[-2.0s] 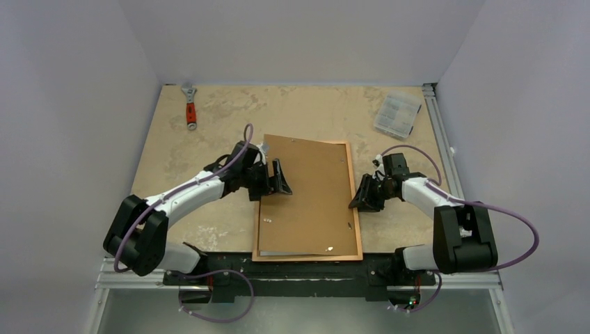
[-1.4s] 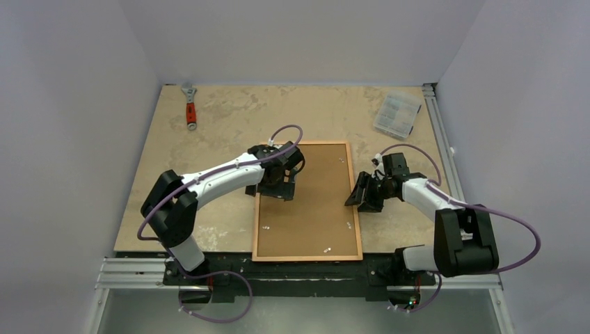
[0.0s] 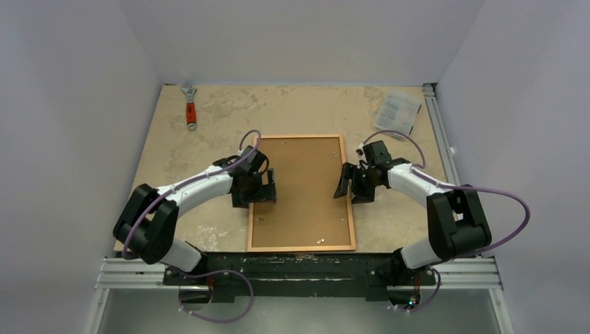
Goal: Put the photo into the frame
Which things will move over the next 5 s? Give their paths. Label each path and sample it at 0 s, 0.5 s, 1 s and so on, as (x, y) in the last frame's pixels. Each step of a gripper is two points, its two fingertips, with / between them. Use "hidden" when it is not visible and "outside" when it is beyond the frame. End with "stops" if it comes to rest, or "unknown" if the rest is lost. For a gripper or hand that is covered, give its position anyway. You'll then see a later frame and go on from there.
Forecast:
robot's left gripper: (250, 206)/(274, 201) (242, 222)/(264, 218) (252, 220)/(255, 219) (252, 219)/(255, 219) (241, 219)/(264, 213) (237, 222)/(261, 214) (237, 222)/(261, 214) (249, 220)/(271, 214) (251, 204)/(273, 196) (261, 208)/(283, 204) (256, 191)/(278, 183)
robot's right gripper: (335, 197)/(350, 201) (337, 203)/(352, 208) (337, 203)/(352, 208) (336, 203)/(351, 208) (330, 209)/(345, 211) (328, 217)/(341, 215) (337, 216)/(338, 216) (335, 202)/(354, 203) (338, 187)/(355, 191) (337, 198)/(355, 201) (334, 190)/(354, 194)

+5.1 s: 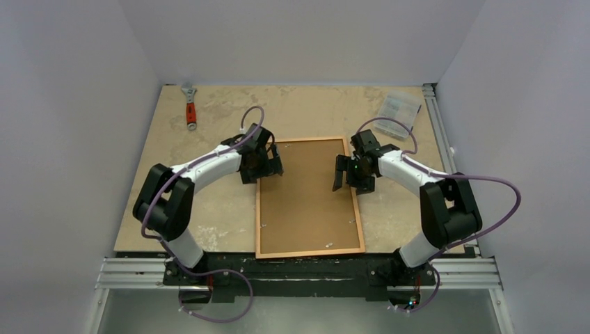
robot's left gripper: (258, 181)/(280, 174) (249, 170)/(268, 164) (258, 166)/(262, 165) (253, 171)/(266, 167) (255, 163)/(270, 158) (259, 161)/(260, 161) (253, 169)/(271, 162) (247, 187)/(268, 177) (253, 192)/(272, 182) stops
robot's right gripper: (334, 189)/(353, 193) (334, 189)/(353, 193) (334, 190)/(353, 193) (334, 190)/(353, 193) (334, 190)/(353, 193) (334, 190)/(353, 194) (334, 190)/(353, 194) (339, 158)/(358, 163) (340, 157)/(356, 160) stops

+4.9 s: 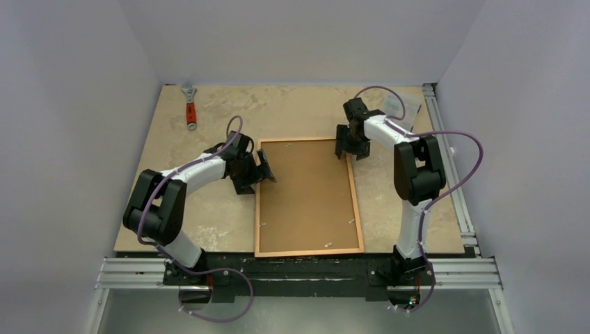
robot's left gripper: (255, 191)/(274, 181) (256, 191)/(275, 181) (257, 191)/(276, 182) (257, 191)/(276, 182) (257, 191)/(276, 182) (257, 191)/(276, 182) (257, 191)/(276, 182) (263, 178)/(283, 170) (246, 170)/(271, 164) (225, 236)/(244, 225) (242, 225)/(245, 224)
robot's right gripper: (339, 157)/(355, 159) (338, 156)/(350, 158) (346, 156)/(347, 156) (341, 156)/(350, 157) (337, 153)/(347, 155) (343, 152)/(346, 153) (338, 164)/(349, 167) (344, 195)/(355, 198) (332, 208)/(344, 212) (329, 193)/(343, 197) (329, 186)/(343, 189)

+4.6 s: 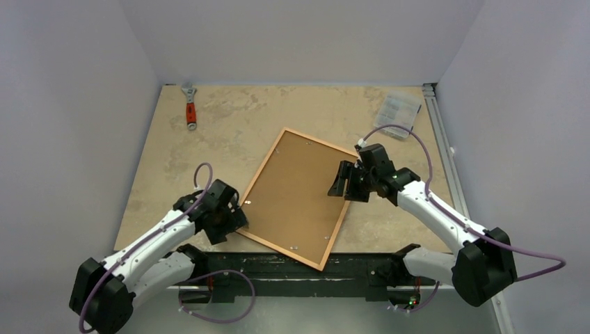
wooden picture frame: (299, 197) (317, 205) (317, 202) (316, 199) (315, 197) (311, 198) (309, 199) (309, 199) (309, 199) (304, 199) (299, 198)
brown backing board: (299, 197) (317, 205) (317, 202) (316, 199) (315, 197) (311, 198) (309, 199) (309, 199) (309, 199) (304, 199) (299, 198)
robot's left gripper: (228, 238)/(246, 226) (244, 214)/(245, 214) (246, 174)/(257, 171) (239, 220)/(259, 210) (252, 207)/(270, 196) (246, 214)/(264, 208) (236, 226)/(256, 220) (243, 223)/(252, 220) (243, 222)/(246, 221) (243, 216)/(258, 209) (231, 208)/(250, 201)
robot's right gripper: (329, 193)/(342, 196) (334, 182)/(348, 185) (360, 175)/(374, 180) (366, 196)/(380, 203) (363, 190)/(376, 196) (359, 191)/(372, 197) (357, 191)/(369, 197) (357, 192)/(369, 197) (357, 192)/(369, 197) (357, 192)/(369, 198) (351, 193)/(365, 195)

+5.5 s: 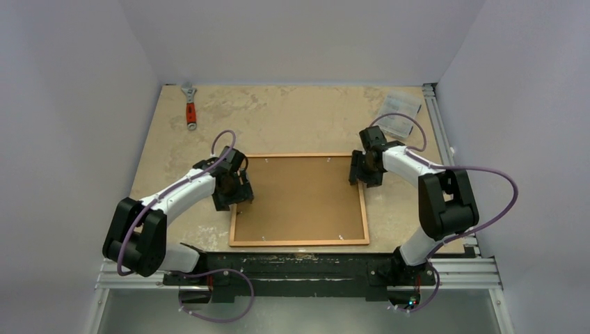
wooden picture frame: (299, 198) (298, 197) (297, 195) (289, 194) (283, 193) (280, 191) (278, 190) (273, 190) (268, 189) (260, 184) (252, 179)
brown backing board: (299, 198) (298, 197) (297, 195) (289, 194) (283, 193) (280, 191) (278, 190) (273, 190) (268, 189) (260, 184) (252, 179)
robot's left gripper: (230, 208)/(249, 201) (231, 209)/(249, 202) (231, 210)/(249, 204) (224, 209)/(243, 204) (238, 200)/(264, 199) (261, 204)/(284, 213) (287, 219)/(305, 242) (286, 216)/(302, 236) (285, 215)/(295, 227) (280, 211)/(281, 215) (274, 206)/(276, 210)
robot's right gripper: (352, 183)/(365, 185) (358, 182)/(359, 182) (348, 182)/(361, 184) (351, 205)/(362, 207) (333, 208)/(344, 209) (339, 223)/(344, 223) (338, 215)/(339, 215) (336, 209)/(336, 209) (335, 211)/(335, 211) (321, 197)/(333, 199) (327, 159)/(345, 157)

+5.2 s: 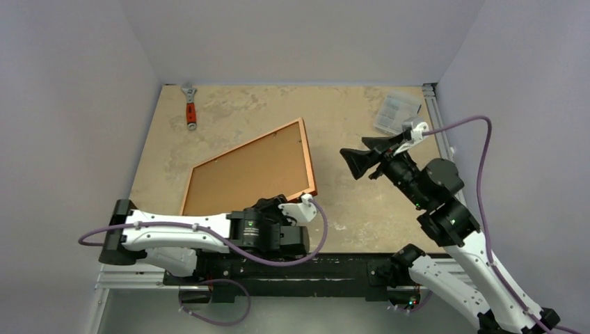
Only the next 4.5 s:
wooden picture frame: (248, 176) (243, 177) (243, 181) (244, 185) (246, 186) (242, 185) (236, 161) (265, 159) (280, 161) (283, 166)
robot's left gripper: (264, 202)/(267, 206) (247, 200)/(250, 206) (251, 205)/(255, 212) (260, 209)/(265, 216) (260, 207)/(265, 215) (273, 188)/(295, 216) (269, 185)/(291, 210) (266, 194)/(289, 214) (266, 210)/(292, 225) (272, 229)/(297, 238)
robot's right gripper: (340, 147)/(358, 138) (318, 182)/(324, 155) (303, 204)/(299, 177) (291, 212)/(288, 202) (291, 210)/(289, 203) (289, 202)/(288, 194) (290, 160)/(291, 154) (330, 142)/(332, 141) (337, 173)/(340, 174) (340, 179)/(346, 181)

